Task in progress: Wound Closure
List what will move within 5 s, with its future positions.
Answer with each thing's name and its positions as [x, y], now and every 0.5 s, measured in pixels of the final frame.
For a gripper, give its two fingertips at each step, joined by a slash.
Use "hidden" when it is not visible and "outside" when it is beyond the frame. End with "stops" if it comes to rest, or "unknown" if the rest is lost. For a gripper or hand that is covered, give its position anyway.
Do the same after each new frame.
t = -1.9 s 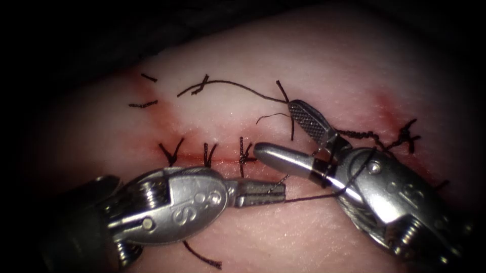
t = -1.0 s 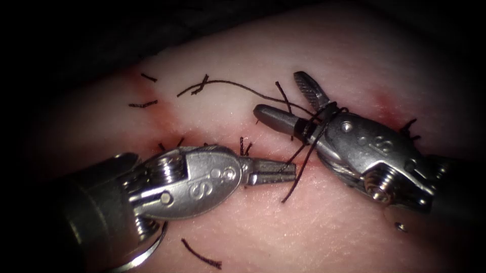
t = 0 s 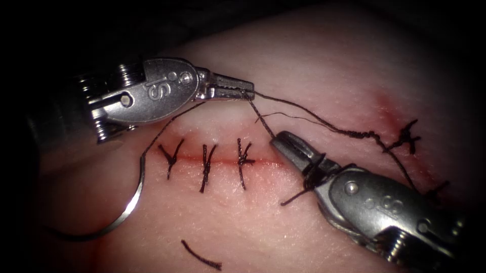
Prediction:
curved suture needle: [112, 217] [169, 134] [186, 91] [186, 83] [213, 53] [198, 63] [166, 83] [93, 174] [75, 235] [96, 256] [120, 257]
black suture thread: [258, 125] [286, 102] [289, 118] [291, 136] [292, 136] [288, 140] [286, 141] [273, 134] [269, 148] [283, 163] [288, 166]
left gripper: [254, 86]/[253, 96] [290, 2]/[289, 9] outside outside outside outside outside [223, 54]/[222, 65] [210, 121]/[209, 133] [235, 171]/[235, 182] [262, 171]/[262, 181]
right gripper: [273, 141]/[282, 133] [277, 177]/[287, 169] [279, 198]/[289, 190] [267, 260]/[277, 253] [260, 263]/[270, 256] outside outside [268, 271]/[320, 202] [258, 202]/[283, 169] [240, 129]/[246, 118] [229, 131]/[230, 119]

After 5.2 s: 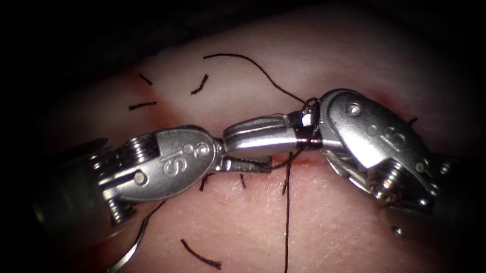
curved suture needle: [128, 253] [132, 249] [125, 251] [118, 254] hidden hidden hidden hidden hidden hidden hidden
black suture thread: [287, 165] [289, 171] [284, 184] [279, 196] [278, 198] [277, 197] [277, 196] [278, 192] [279, 187] [281, 181] [280, 180]
left gripper: [271, 159]/[270, 168] [280, 166]/[277, 176] [272, 171]/[269, 180] [263, 175]/[261, 185] outside outside outside outside outside outside outside
right gripper: [226, 144]/[226, 132] [255, 209]/[248, 198] [273, 238]/[254, 230] [292, 267]/[259, 262] [297, 240]/[269, 235] [298, 198]/[280, 192] [300, 157]/[290, 150] [298, 136]/[291, 129] [296, 121]/[290, 113] [294, 106]/[288, 97] [313, 95]/[304, 65]

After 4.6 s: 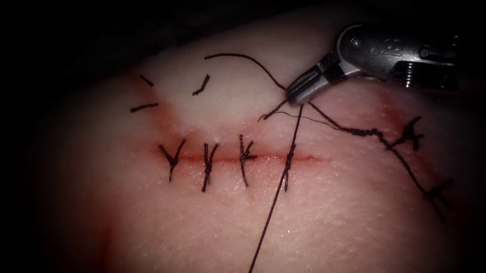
curved suture needle: hidden hidden hidden hidden [58, 209] [86, 196] [115, 196] hidden [95, 216] [98, 216] [102, 216]
black suture thread: [281, 180] [280, 180] [280, 180] [287, 155] [289, 136] [287, 138] [306, 165] [312, 180] [321, 183] [324, 182] [328, 182]
left gripper: outside outside [188, 256]/[187, 271] [222, 177]/[218, 196] [234, 125]/[231, 142] [259, 103]/[256, 118] [281, 145]/[279, 156] [293, 187]/[290, 198] [317, 201]/[314, 212] [326, 202]/[324, 213] [331, 200]/[329, 212]
right gripper: [293, 103]/[288, 94] [318, 92]/[308, 58] [343, 82]/[329, 22] [355, 11]/[357, 2] [251, 99]/[252, 84] [242, 161]/[242, 146] [241, 173]/[243, 159] [280, 158]/[288, 148] [317, 146]/[338, 131] [316, 146]/[349, 125] [320, 152]/[361, 127]

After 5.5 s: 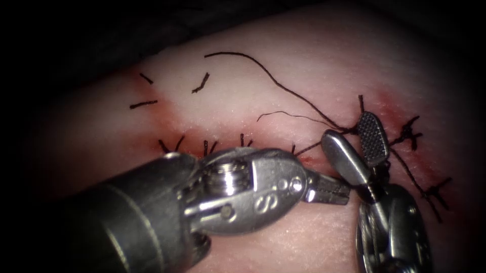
curved suture needle: hidden hidden hidden [144, 212] [128, 135] [178, 76] [184, 69] [189, 66] [180, 68] [170, 71] [183, 64]
black suture thread: [334, 168] [334, 163] [325, 161] [311, 159] [277, 111] [287, 106] [291, 108] [293, 110] [289, 115] [289, 122] [297, 125]
frayed black thread scrap: [328, 123] [328, 123] [328, 123] [328, 123] [328, 123] [328, 123] [333, 121] [336, 120] [336, 124] [336, 130] [337, 130]
left gripper: [350, 189]/[347, 201] [358, 181]/[355, 194] [346, 168]/[343, 180] [318, 149]/[315, 160] [283, 37]/[281, 48] outside outside outside outside outside [301, 0]/[300, 7]
right gripper: [327, 132]/[368, 113] [339, 114]/[375, 102] [328, 115]/[355, 107] [321, 122]/[332, 118] [277, 161]/[289, 155] [259, 182]/[270, 177] [266, 193]/[278, 187] [267, 202]/[279, 196] [268, 214]/[280, 208] [273, 228]/[285, 222] [284, 235]/[296, 230]

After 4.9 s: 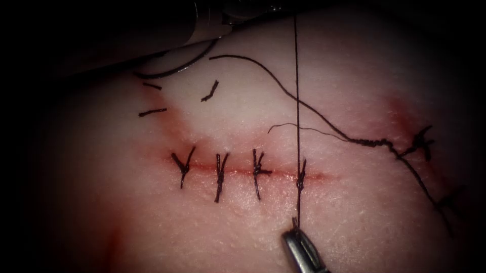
curved suture needle: [183, 64] [182, 64] [148, 85] [97, 140] [64, 155] [51, 169] [49, 175] [43, 191] [39, 214] [38, 224] hidden
black suture thread: [298, 125] [293, 125] [281, 148] [263, 145] [266, 129] [255, 117] [258, 124] [255, 128] [252, 134] [252, 150] [249, 190]
frayed black thread scrap: [337, 130] [336, 129] [336, 133] [333, 125] [330, 123] stops
left gripper: [302, 0]/[301, 7] [296, 0]/[295, 5] [273, 1]/[272, 9] [234, 5]/[233, 16] [206, 0]/[205, 8] [189, 3]/[189, 15] [187, 7]/[188, 20] [181, 14]/[183, 31] [180, 34]/[182, 51] [179, 64]/[181, 82] [171, 120]/[174, 138]
right gripper: [285, 234]/[297, 230] [280, 237]/[292, 233] [272, 272]/[322, 237] outside [305, 224]/[337, 173] [313, 193]/[340, 135] [350, 188]/[368, 124] [266, 179]/[284, 116] [231, 167]/[248, 109] [229, 167]/[245, 111] [227, 176]/[243, 116]

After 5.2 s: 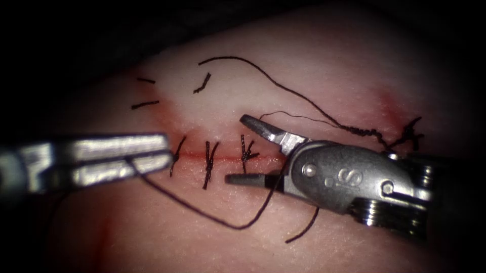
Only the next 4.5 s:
black suture thread: [248, 206] [303, 207] [318, 205] stops
frayed black thread scrap: [330, 123] [330, 123] [330, 124] [329, 126] [328, 130] [326, 132] [323, 139] stops
left gripper: [169, 142]/[171, 160] outside [229, 165]/[247, 272] [198, 171]/[199, 267] [159, 179]/[139, 259] [134, 135]/[116, 180] [123, 148]/[112, 207] [232, 211]/[238, 261] [288, 223]/[305, 270] [309, 220]/[330, 268]
right gripper: [226, 179]/[242, 118] [402, 146]/[429, 94] [405, 146]/[426, 93] [388, 157]/[407, 103] [378, 168]/[396, 114] [368, 181]/[386, 127] [393, 178]/[413, 120] [417, 149]/[448, 95] [395, 166]/[424, 107] [374, 184]/[400, 120]

